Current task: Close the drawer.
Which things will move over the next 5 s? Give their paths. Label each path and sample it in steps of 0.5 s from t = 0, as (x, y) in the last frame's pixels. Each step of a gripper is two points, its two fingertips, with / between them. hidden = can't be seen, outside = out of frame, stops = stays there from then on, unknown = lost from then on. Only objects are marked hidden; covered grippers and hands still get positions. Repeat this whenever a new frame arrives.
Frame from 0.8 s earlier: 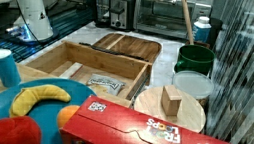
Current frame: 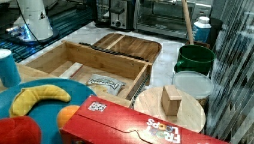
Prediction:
wooden drawer with black handle: (94, 72) (94, 72) (94, 72) (94, 72) (94, 72) (94, 72) (91, 74) (85, 79) (79, 84) (70, 92) (60, 101)
long white and red packet: (71, 72) (71, 72) (71, 72) (71, 72) (71, 72) (71, 72) (68, 74) (61, 79) (54, 84) hidden hidden
robot gripper: outside outside (140, 28)/(142, 28) (138, 32)/(140, 33) (136, 40)/(137, 41) (123, 48)/(125, 49) (114, 55)/(115, 56) (109, 59)/(111, 60) (104, 64)/(106, 65) (95, 73)/(97, 74) (86, 83)/(88, 84)

